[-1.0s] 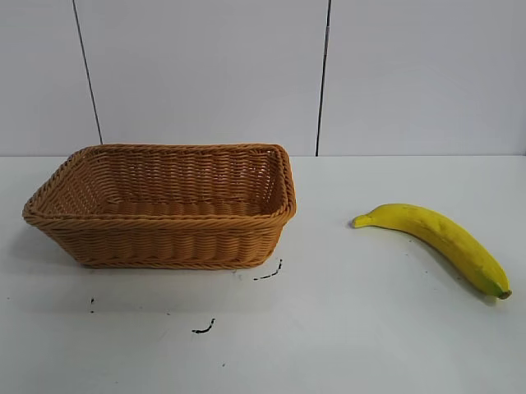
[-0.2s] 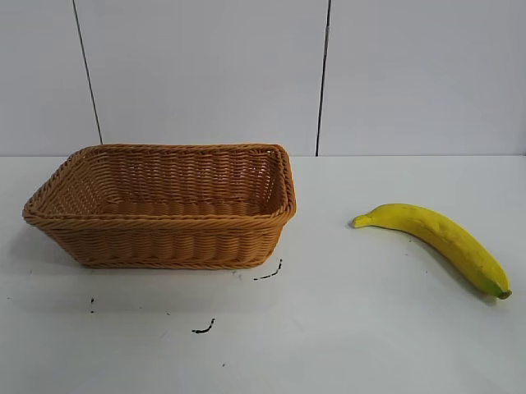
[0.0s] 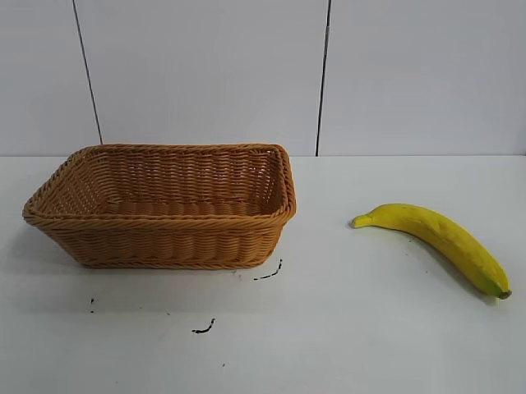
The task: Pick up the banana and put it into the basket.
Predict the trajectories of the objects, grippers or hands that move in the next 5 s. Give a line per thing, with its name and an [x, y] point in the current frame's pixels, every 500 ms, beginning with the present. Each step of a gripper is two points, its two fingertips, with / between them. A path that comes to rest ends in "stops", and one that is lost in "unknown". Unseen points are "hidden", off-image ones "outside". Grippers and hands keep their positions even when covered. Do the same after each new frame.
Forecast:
yellow banana: [439, 241] [439, 241] [439, 241] [439, 241] [439, 241] [439, 241] [439, 241] [439, 241] [439, 241] [438, 224] [443, 115]
robot's right gripper: outside outside [512, 117]/outside [457, 175]/[491, 168] [436, 216]/[469, 204] [420, 239]/[451, 228] [419, 237]/[449, 227] [418, 235]/[448, 225] [422, 234]/[444, 227] [430, 226]/[446, 221] [437, 113]/[455, 109]

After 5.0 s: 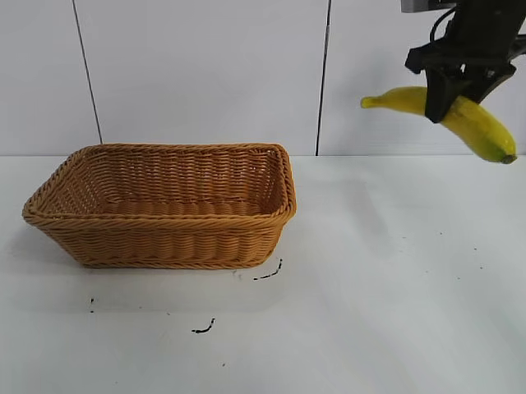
yellow banana: [448, 117] [382, 87] [242, 62] [158, 119] [161, 167] [166, 200] stops
robot's right gripper: [437, 118]/[455, 114] [372, 85]/[387, 80] [224, 57]/[236, 46] [153, 120]/[161, 105] [157, 168]/[164, 153] [149, 181]/[166, 149] [166, 90]/[208, 77] [351, 87]/[392, 83] [409, 96]/[452, 98] [448, 81]/[500, 84] outside

